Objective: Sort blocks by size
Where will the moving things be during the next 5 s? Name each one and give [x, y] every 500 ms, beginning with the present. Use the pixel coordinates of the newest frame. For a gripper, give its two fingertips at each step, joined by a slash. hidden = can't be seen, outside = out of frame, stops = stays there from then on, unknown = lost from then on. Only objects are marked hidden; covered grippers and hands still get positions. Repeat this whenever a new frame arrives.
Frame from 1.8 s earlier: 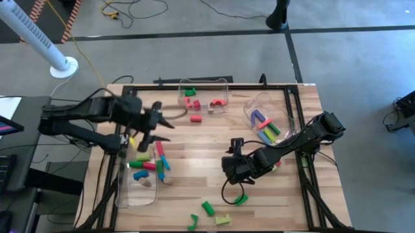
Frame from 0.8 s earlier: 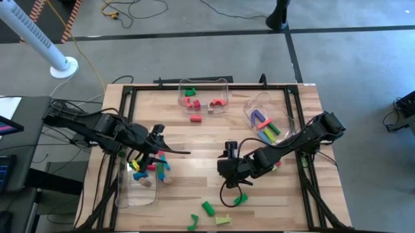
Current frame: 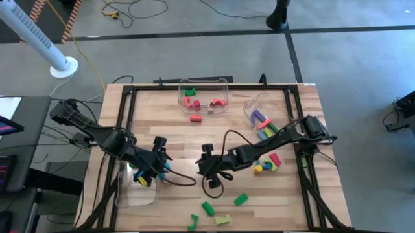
blue rectangular block: [165, 162] hidden hidden hidden hidden hidden hidden hidden hidden [193, 144] [196, 145]
robot's left gripper: [172, 160]/[169, 171] [174, 163]/[170, 173] [167, 156]/[163, 163] [166, 160]/[162, 166] [165, 158]/[161, 164] [166, 157]/[162, 164] [167, 158]/[166, 160] [167, 154]/[165, 156] [171, 149]/[170, 151] [188, 141]/[187, 144] [201, 142]/[201, 145]
robot's right gripper: [197, 172]/[196, 162] [198, 172]/[196, 162] [206, 175]/[204, 165] [223, 177]/[221, 168] [222, 177]/[221, 167] [223, 178]/[221, 168] [223, 178]/[221, 168] [223, 178]/[221, 168] [225, 166]/[224, 155] [219, 154]/[219, 142] [204, 152]/[205, 140]

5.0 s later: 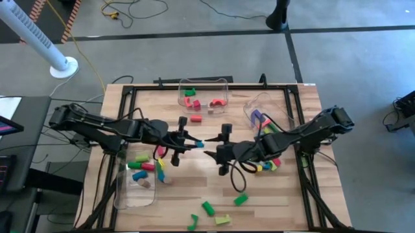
blue rectangular block: [196, 145] [200, 146] [202, 147] [213, 149] hidden hidden hidden hidden hidden hidden hidden
robot's left gripper: [201, 142]/[201, 145] [205, 143]/[204, 146] [207, 144]/[206, 147] [206, 142]/[204, 149] [196, 144]/[194, 153] [196, 152]/[192, 161] [196, 159]/[192, 167] [198, 160]/[194, 168] [198, 159]/[194, 168] [198, 162]/[193, 171] [197, 163]/[193, 172]
robot's right gripper: [204, 152]/[205, 140] [201, 149]/[202, 139] [202, 148]/[202, 143] [207, 151]/[207, 146] [234, 139]/[235, 135] [255, 115]/[257, 112] [259, 113]/[261, 110] [260, 117]/[262, 114] [261, 121]/[264, 118] stops

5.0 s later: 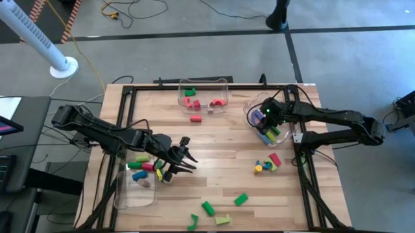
yellow cylinder block: [258, 169] [258, 169] [258, 169] [258, 169] [258, 169] [258, 169] [258, 169] [258, 169] hidden hidden [239, 169]
robot's left gripper: [197, 163]/[193, 172] [193, 174]/[187, 183] [194, 171]/[188, 179] [194, 170]/[189, 178] [195, 166]/[190, 174] [196, 163]/[191, 172] stops
robot's right gripper: [260, 123]/[265, 118] [258, 122]/[263, 117] [253, 124]/[257, 118] [252, 160]/[252, 152] [258, 166]/[258, 158] [264, 166]/[264, 158] [262, 169]/[261, 160] [259, 173]/[259, 160] [258, 175]/[258, 163] [257, 173]/[256, 166] [244, 172]/[244, 165]

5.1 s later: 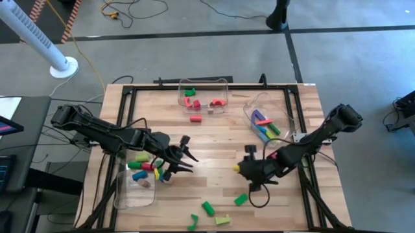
yellow cylinder block: [239, 169] [216, 163] [209, 164] [204, 162] [202, 161] [203, 161] [199, 162] [178, 158] [155, 161] [149, 167] hidden
robot's left gripper: [198, 162]/[194, 170] [206, 153]/[203, 162] [205, 155]/[201, 163] [204, 156]/[201, 165] [208, 161]/[204, 167] [206, 162]/[203, 167] [202, 163]/[199, 168] [179, 158]/[177, 163] [155, 161]/[154, 166] [147, 166]/[147, 171] [143, 164]/[143, 169]
robot's right gripper: [238, 172]/[237, 164] [217, 168]/[215, 161] [210, 168]/[207, 160] [204, 166]/[202, 158] [204, 165]/[201, 158] [205, 166]/[202, 158] [208, 167]/[205, 155] [217, 166]/[215, 154] [226, 176]/[222, 165] [233, 191]/[229, 179] [238, 197]/[234, 186]

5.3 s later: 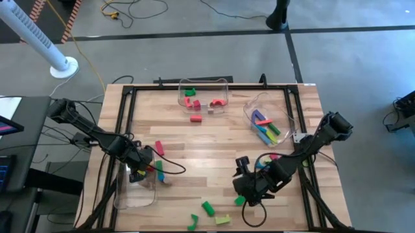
light green notched block: [223, 220] [223, 220] [223, 220] [223, 220] [223, 220] [223, 220] [222, 219] [222, 217] [222, 216] [221, 215] [220, 211]
robot's left gripper: [143, 164]/[144, 169] [144, 161]/[145, 169] [145, 160]/[145, 169] [147, 158]/[148, 167] [151, 156]/[152, 166] [155, 158]/[155, 168] [155, 158]/[156, 168] [155, 158]/[156, 168] [155, 158]/[156, 168] [158, 158]/[158, 169] [167, 160]/[165, 171]
robot's right gripper: [237, 188]/[233, 176] [236, 194]/[232, 182] [229, 204]/[223, 192] [229, 216]/[224, 204] [231, 225]/[227, 212] [232, 229]/[228, 216] [230, 223]/[227, 211] [227, 221]/[225, 209] [225, 220]/[223, 209] [224, 217]/[223, 210] [226, 214]/[225, 206]

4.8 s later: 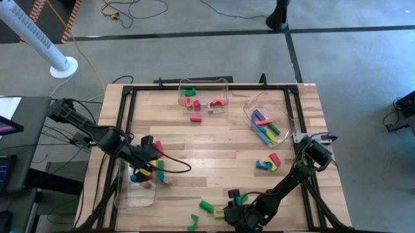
light green notched block: [221, 214] [219, 206] [214, 192] [207, 174] [203, 163] [201, 157] [201, 155] [202, 152] [201, 138] [197, 114] [193, 90]
robot's left gripper: [161, 158]/[160, 169] [174, 156]/[171, 168] [190, 161]/[187, 171] [193, 155]/[190, 164] [199, 150]/[197, 156] [203, 148]/[202, 154] [201, 146]/[201, 150] [201, 145]/[201, 149] [201, 134]/[201, 138] [201, 107]/[202, 112] [193, 88]/[194, 93]
robot's right gripper: [225, 217]/[224, 209] [226, 209]/[224, 201] [217, 194]/[216, 186] [212, 175]/[211, 167] [206, 166]/[206, 158] [205, 161]/[206, 153] [203, 156]/[204, 149] [205, 155]/[207, 146] [215, 151]/[218, 139] [225, 155]/[228, 144] [229, 159]/[232, 148]

